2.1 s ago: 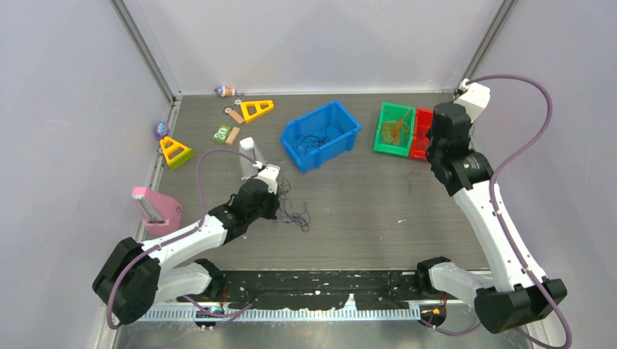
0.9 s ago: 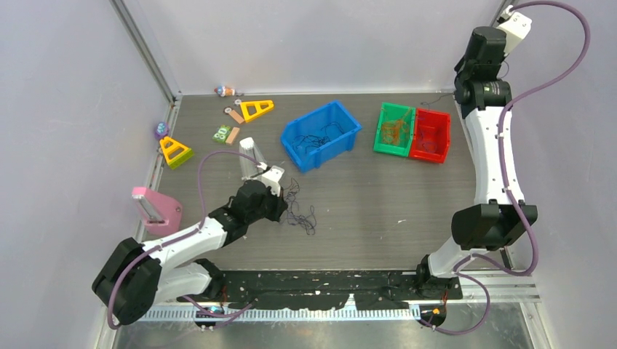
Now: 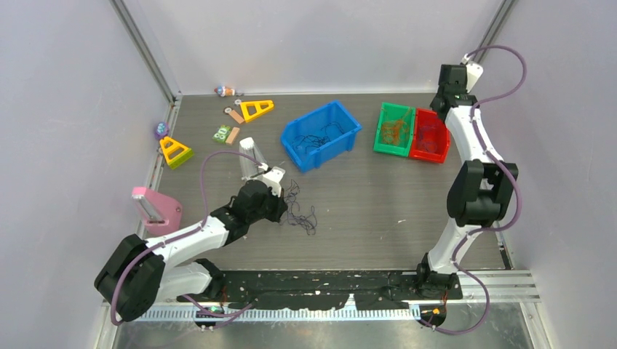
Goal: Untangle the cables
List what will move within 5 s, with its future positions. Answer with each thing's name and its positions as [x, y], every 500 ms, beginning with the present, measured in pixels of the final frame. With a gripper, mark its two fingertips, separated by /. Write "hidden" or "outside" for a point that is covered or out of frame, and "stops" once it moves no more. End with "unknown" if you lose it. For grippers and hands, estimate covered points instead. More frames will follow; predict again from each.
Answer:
purple cable: [300, 216] [300, 216] [300, 216] [300, 216] [302, 218] [316, 228] [315, 230] [315, 230] [321, 226] stops
black cable: [296, 203] [296, 203] [296, 203] [297, 204] [299, 205] [313, 215] [314, 216] [313, 216] [315, 211] stops
robot's left gripper: [287, 206]/[287, 206] [287, 205]/[287, 206] [288, 205]/[288, 205] [288, 205]/[288, 206] [290, 207]/[291, 207] [304, 210]/[308, 215] [291, 205]/[306, 216] [290, 207]/[305, 217] [292, 207]/[307, 217] [297, 202]/[309, 208] [305, 193]/[319, 201]
robot's right gripper: [443, 108]/[444, 108] [425, 136]/[426, 136] [430, 137]/[433, 138] [434, 113]/[456, 124] [387, 139]/[414, 145] [344, 194]/[366, 189] [327, 211]/[345, 203] [320, 231]/[335, 226] [333, 214]/[334, 213] [337, 212]/[338, 212] [338, 214]/[339, 214]

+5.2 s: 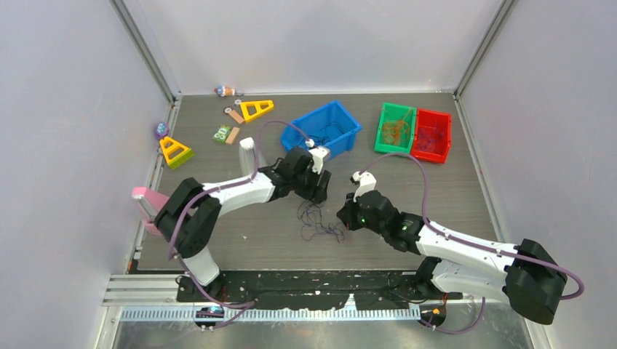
purple cable: [321, 226] [328, 220] [336, 213] [339, 208] [322, 213] [295, 210] [326, 203] [358, 196] [372, 193] stops
black cable: [313, 211] [292, 208] [267, 204] [249, 201] [269, 204] [269, 202] [258, 197] [247, 192] [253, 181] [277, 160] [300, 140]
robot's left gripper: [313, 190]/[327, 198] [297, 191]/[298, 191] [242, 186]/[243, 186] [220, 191]/[220, 191] [250, 188]/[251, 188] [253, 187]/[254, 187] [233, 185]/[234, 184] [212, 188]/[213, 187] [237, 162]/[238, 162] [266, 116]/[267, 116] [299, 94]/[301, 94]
robot's right gripper: [338, 214]/[339, 214] [358, 211]/[359, 211] [407, 208]/[408, 208] [418, 206]/[420, 207] [345, 212]/[368, 203] [297, 222]/[310, 203] [322, 213]/[323, 212] [374, 194]/[375, 194] [373, 198]/[374, 198] stops

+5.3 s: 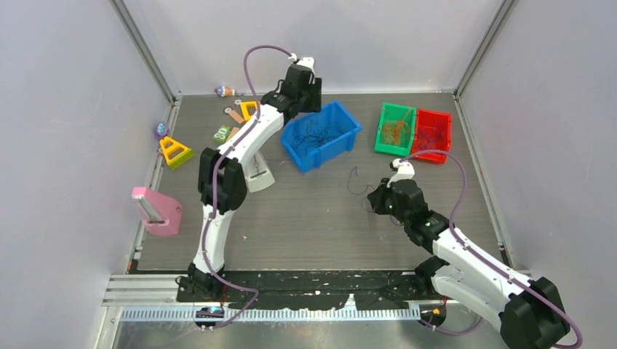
purple cable: [368, 194] [370, 195] [372, 197] [373, 199] [364, 202] [356, 209] [349, 214] [346, 217] [345, 218] [347, 217] [381, 189]
robot's left gripper: [306, 103]/[320, 103] [282, 127]/[308, 129] [290, 177]/[315, 182] [296, 187]/[319, 195] [313, 192]/[330, 198] [325, 202]/[335, 206] [331, 208]/[338, 210] [332, 208]/[337, 209] [307, 190]/[311, 190] [301, 185]/[306, 185] [301, 184]/[305, 185]
robot's right gripper: [369, 196]/[370, 196] [375, 192]/[401, 198] [397, 200]/[420, 214] [372, 191]/[392, 201] [355, 199]/[378, 202] [348, 200]/[371, 204] [340, 205]/[362, 210] [339, 211]/[359, 211] [336, 212]/[359, 208] [348, 208]/[349, 208] [396, 169]/[397, 169]

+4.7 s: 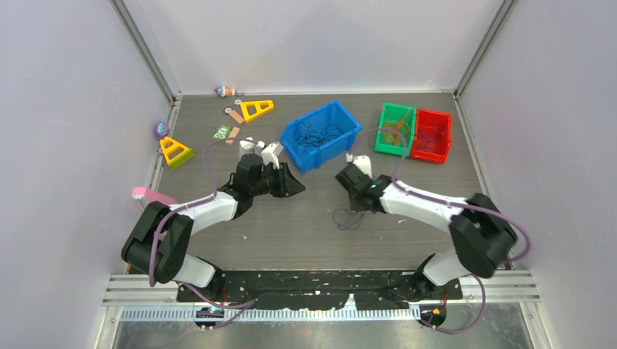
purple cable: [348, 217] [406, 167] [417, 154] [428, 142] [427, 140] stops
robot's left gripper: [301, 186]/[305, 187] [301, 184]/[305, 185] [302, 183]/[306, 184] [300, 182]/[304, 184] [300, 182]/[304, 183] [300, 180]/[303, 182] [296, 179]/[301, 181] [273, 174]/[294, 182] [220, 177]/[250, 177] [203, 177]/[232, 177] [202, 170]/[231, 169]
robot's right gripper: [360, 203]/[361, 203] [419, 149]/[420, 150] [446, 105]/[447, 106] [451, 117]/[451, 117] [424, 130]/[425, 131] [419, 129]/[435, 134] [416, 121]/[444, 130] [390, 158]/[416, 159] [402, 169]/[430, 172] [406, 166]/[433, 169] [399, 163]/[427, 164]

